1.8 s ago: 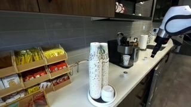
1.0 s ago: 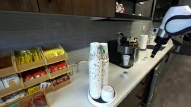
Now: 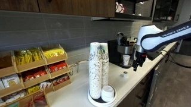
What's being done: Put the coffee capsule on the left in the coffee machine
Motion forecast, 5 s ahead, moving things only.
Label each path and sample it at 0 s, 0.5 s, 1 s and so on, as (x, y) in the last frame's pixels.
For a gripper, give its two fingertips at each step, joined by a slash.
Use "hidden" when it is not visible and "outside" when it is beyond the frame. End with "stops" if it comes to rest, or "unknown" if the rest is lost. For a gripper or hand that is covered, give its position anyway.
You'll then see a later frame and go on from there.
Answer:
white coffee capsule: (125, 74) (125, 74) (125, 74) (125, 74) (125, 74) (125, 74) (125, 74) (125, 74) (126, 70) (126, 66) (127, 63)
gripper: (140, 66)/(135, 71) (139, 68)/(134, 72) (135, 70)/(129, 74) (131, 70)/(125, 73) (130, 70)/(124, 73) (129, 71)/(124, 73) (128, 71)/(123, 74) (128, 72)/(124, 74) (127, 72)/(124, 74) (127, 68)/(124, 69) (130, 60)/(127, 61)

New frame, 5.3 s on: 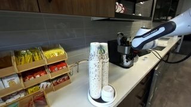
white coffee capsule: (128, 62) (128, 53) (131, 41) (131, 41) (129, 39) (129, 40) (129, 42) (129, 43) (128, 44) stops
gripper: (130, 61)/(127, 62) (131, 51)/(127, 52) (134, 40)/(130, 41) (134, 39)/(130, 40) (132, 38)/(128, 39) (132, 38)/(129, 39) (132, 41)/(129, 42) (131, 42)/(128, 43) stops

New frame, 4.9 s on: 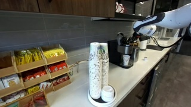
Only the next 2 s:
gripper: (131, 43)/(127, 44) (132, 42)/(127, 43) (132, 39)/(128, 40) (137, 34)/(133, 36) (144, 33)/(140, 34)

